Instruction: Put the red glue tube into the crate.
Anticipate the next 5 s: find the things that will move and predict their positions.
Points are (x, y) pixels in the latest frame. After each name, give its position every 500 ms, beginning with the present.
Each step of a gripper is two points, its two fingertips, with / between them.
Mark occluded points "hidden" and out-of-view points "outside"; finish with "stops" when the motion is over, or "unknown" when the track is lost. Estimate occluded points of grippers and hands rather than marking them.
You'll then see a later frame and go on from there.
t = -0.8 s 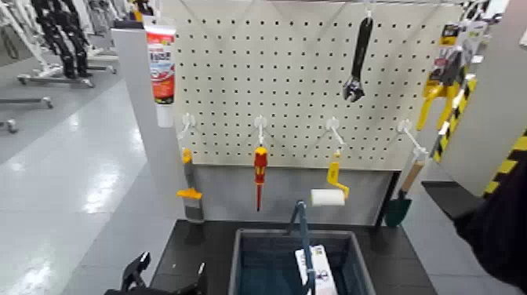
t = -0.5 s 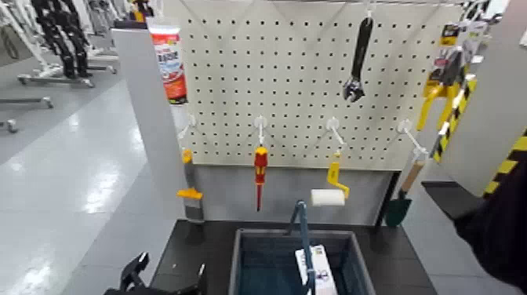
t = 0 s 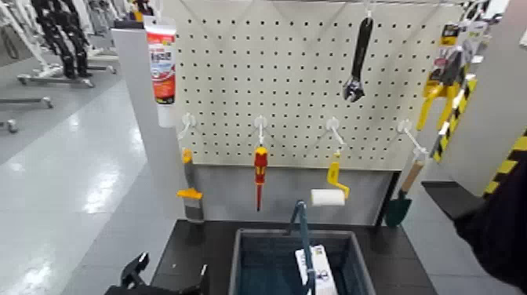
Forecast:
red and white glue tube: (163, 71) (163, 71) (168, 71) (172, 71) (167, 71) (163, 71) (172, 71) (170, 71) (175, 69) (189, 50) (209, 20)
robot's left gripper: (148, 259)/(206, 271) (150, 232)/(204, 249) (140, 170)/(190, 187) (122, 127)/(170, 143) (127, 94)/(169, 112) (148, 75)/(182, 94) (162, 73)/(189, 92) (174, 71)/(193, 83) (186, 73)/(189, 75) (188, 66)/(190, 68) (218, 16)/(221, 18)

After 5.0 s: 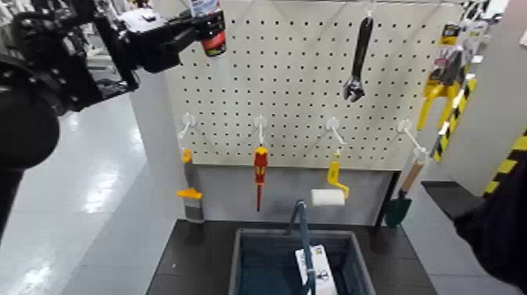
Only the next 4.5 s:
red and white glue tube: (209, 20) (242, 77) (255, 138) (254, 183) (258, 207) (266, 224) (269, 242) (256, 279) (250, 293) (250, 293)
robot's left gripper: (218, 16)/(221, 18) (261, 72)/(264, 73) (264, 144)/(267, 145) (262, 184)/(263, 185) (266, 208)/(268, 209) (273, 223)/(275, 224) (273, 226)/(278, 229) (261, 221)/(277, 232) (252, 213)/(273, 229) (190, 211)/(230, 234)

